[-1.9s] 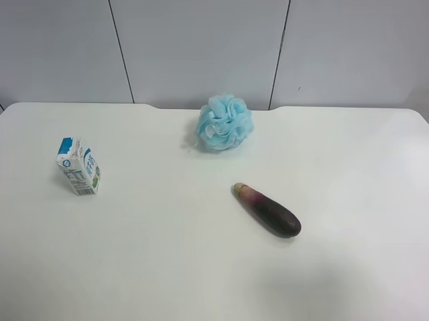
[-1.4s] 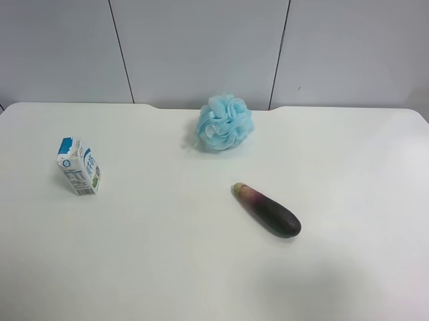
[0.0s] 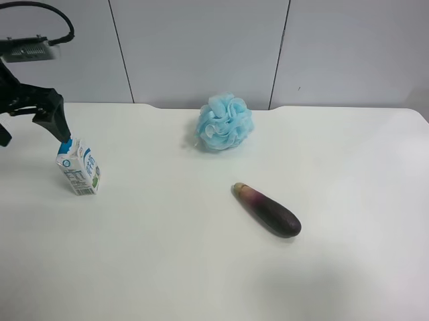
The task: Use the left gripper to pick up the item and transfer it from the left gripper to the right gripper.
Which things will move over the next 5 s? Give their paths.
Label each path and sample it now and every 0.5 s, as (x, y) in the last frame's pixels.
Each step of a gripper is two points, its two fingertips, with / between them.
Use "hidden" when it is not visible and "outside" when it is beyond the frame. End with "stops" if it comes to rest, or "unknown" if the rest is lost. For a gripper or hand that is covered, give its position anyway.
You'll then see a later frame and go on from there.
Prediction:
white and blue milk carton: (79, 167) (79, 167) (79, 167) (78, 168) (76, 166) (96, 158) (140, 154) (160, 150) (170, 146) (179, 137) (190, 120)
left gripper: (67, 140)/(7, 144) (89, 152)/(37, 156) (98, 161)/(49, 165) (93, 165)/(56, 166) (86, 161)/(63, 157) (106, 152)/(84, 149) (147, 145)/(129, 144) (167, 141)/(149, 140) (175, 138)/(158, 137) (184, 129)/(167, 130) (194, 111)/(178, 115)

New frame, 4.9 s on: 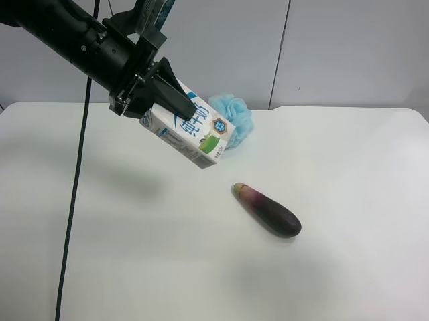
white and blue milk carton: (188, 123) (202, 106) (207, 99) (210, 94) (210, 94) (213, 88) (220, 71) (223, 62) (233, 61) (251, 56) (259, 57)
left gripper: (192, 114)/(176, 118) (205, 93)/(189, 101) (209, 85)/(193, 94) (212, 80)/(196, 90) (212, 80)/(196, 90) (214, 74)/(199, 84) (220, 55)/(206, 69) (223, 45)/(209, 60) (232, 46)/(217, 61) (248, 45)/(232, 59) (258, 45)/(241, 59)
right gripper: outside (343, 180)/(354, 188) (298, 155)/(312, 167) (262, 128)/(272, 147) (265, 106)/(271, 131) (271, 82)/(276, 109) (272, 62)/(277, 91) (273, 58)/(277, 85) (272, 60)/(276, 85) (268, 58)/(274, 82) (262, 45)/(267, 68)

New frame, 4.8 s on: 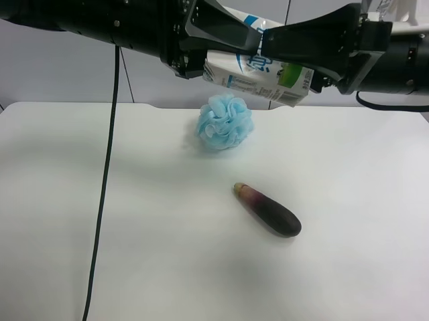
white and blue milk carton: (259, 56) (259, 58) (244, 51) (243, 57) (243, 63) (242, 68) (242, 69) (242, 73) (242, 82) (243, 94) (248, 115)
left gripper: (258, 45)/(241, 59) (257, 46)/(241, 60) (242, 41)/(227, 55) (245, 30)/(225, 56) (248, 19)/(223, 58) (233, 12)/(207, 44) (182, 17)/(166, 0) outside outside outside outside
right gripper: (262, 44)/(267, 69) (263, 45)/(267, 68) (263, 47)/(267, 67) (263, 54)/(266, 70) (262, 60)/(265, 73) (262, 65)/(264, 76) (262, 65)/(264, 76) (262, 69)/(264, 79) (261, 78)/(263, 87) (261, 89)/(263, 97) (263, 109)/(265, 114)

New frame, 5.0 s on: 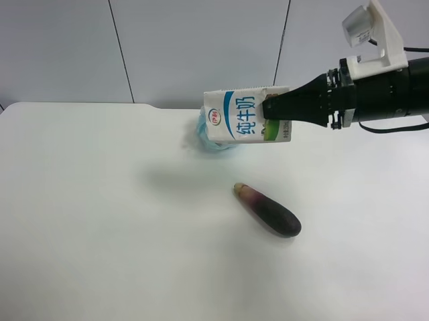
white and blue milk carton: (248, 115) (248, 117) (248, 119) (249, 122) (256, 131) (286, 147) (347, 164) (382, 162) (355, 150) (330, 155) (315, 164)
right gripper: (263, 109)/(265, 114) (264, 111)/(266, 116) (264, 112)/(266, 118) (264, 115)/(266, 120) (269, 124)/(271, 128) (295, 139)/(295, 142) (348, 157)/(349, 158) (378, 154)/(385, 153) (349, 142)/(363, 138) (324, 149)/(339, 145) (309, 158)/(323, 154)

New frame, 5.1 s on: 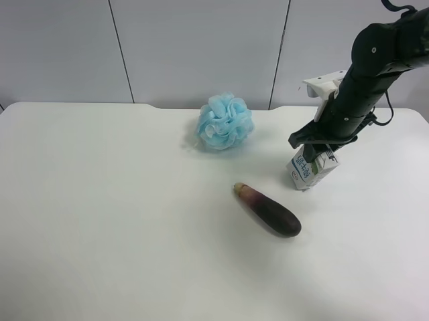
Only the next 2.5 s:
right gripper: (307, 159)/(321, 155) (322, 140)/(354, 133) (337, 120)/(388, 112) (353, 101)/(421, 90) outside outside

